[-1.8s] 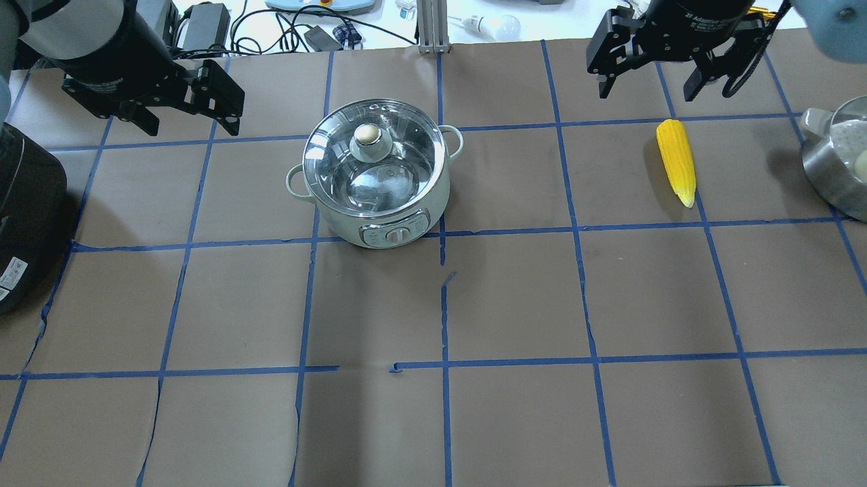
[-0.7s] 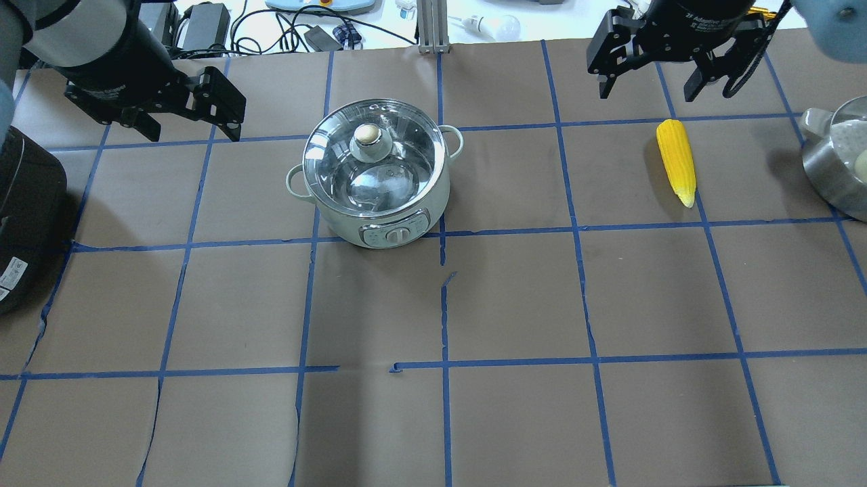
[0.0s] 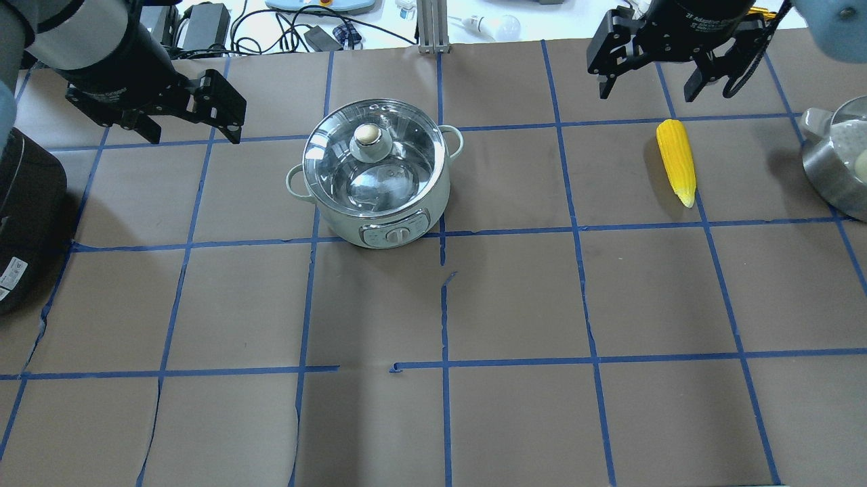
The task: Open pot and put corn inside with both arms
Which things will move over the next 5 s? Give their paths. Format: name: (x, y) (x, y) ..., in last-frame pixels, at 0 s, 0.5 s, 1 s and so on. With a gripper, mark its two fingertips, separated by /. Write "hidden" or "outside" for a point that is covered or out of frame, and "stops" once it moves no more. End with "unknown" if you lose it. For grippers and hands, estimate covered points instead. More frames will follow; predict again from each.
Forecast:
glass pot lid: (374, 157) (374, 157) (374, 157) (374, 157) (374, 157) (374, 157) (373, 156) (372, 155) (363, 154) (287, 151) (216, 151)
robot's left gripper: (162, 137)/(235, 136) (163, 133)/(236, 132) (209, 98)/(277, 90) (312, 113)/(368, 106) (331, 126)/(383, 122) (341, 133)/(389, 129) (349, 137)/(386, 134) (355, 141)/(383, 140) (349, 132)/(378, 130) (279, 110)/(310, 109) (192, 129)/(221, 130)
robot's right gripper: (606, 92)/(684, 95) (606, 92)/(683, 95) (606, 92)/(684, 95) (606, 93)/(684, 96) (606, 93)/(684, 96) (606, 94)/(683, 96) (605, 94)/(683, 97) (606, 94)/(683, 97) (606, 94)/(683, 97) (611, 90)/(688, 93) (673, 74)/(748, 77)

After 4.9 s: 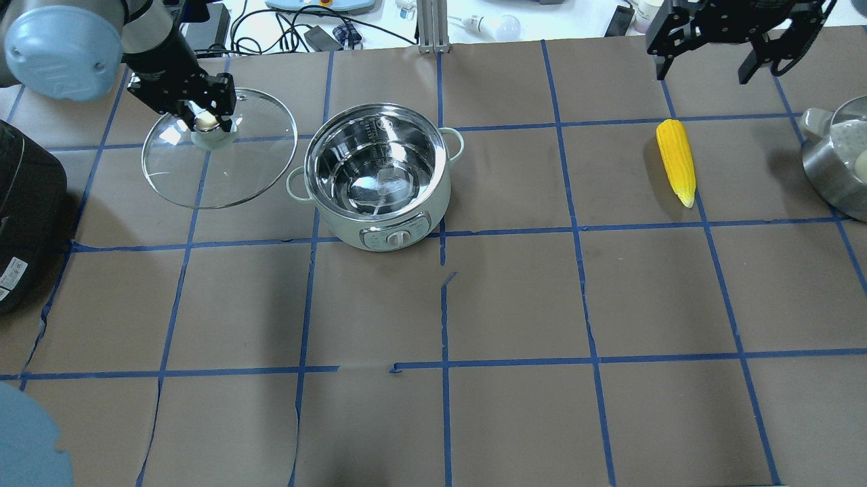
glass pot lid: (219, 147) (192, 181) (195, 205) (192, 216) (185, 223) stops
yellow corn cob: (677, 161) (677, 161) (677, 161) (677, 161) (677, 161) (675, 155) (649, 136) (585, 107) (494, 110) (413, 138) (374, 166)
robot's left gripper: (198, 127)/(228, 127) (165, 163)/(192, 163) (174, 191)/(199, 192) (171, 202)/(196, 202) (163, 210)/(188, 208) (159, 214)/(184, 212) (146, 204)/(186, 201) (123, 170)/(177, 166) (111, 149)/(177, 146) (141, 154)/(211, 148) (153, 153)/(226, 152)
robot's right gripper: (664, 74)/(740, 77) (725, 89)/(792, 89) (720, 119)/(776, 117) (683, 133)/(731, 136) (661, 151)/(703, 153) (666, 155)/(687, 155) (653, 125)/(670, 124) (584, 90)/(602, 89) (484, 90)/(503, 90) (400, 117)/(418, 120) (369, 147)/(387, 150)

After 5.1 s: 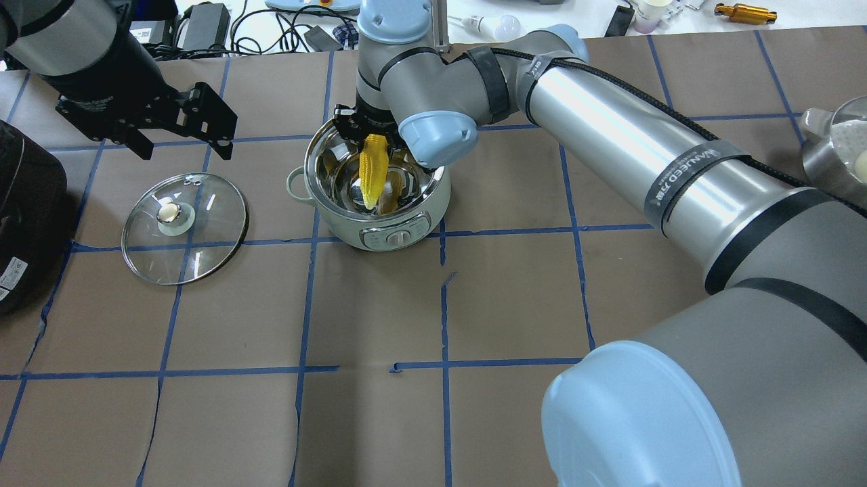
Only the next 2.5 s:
robot's right gripper: (367, 149)/(389, 153) (378, 143)/(431, 146) (485, 116)/(549, 112) (593, 100)/(667, 94) (607, 94)/(682, 90) (604, 91)/(680, 88)

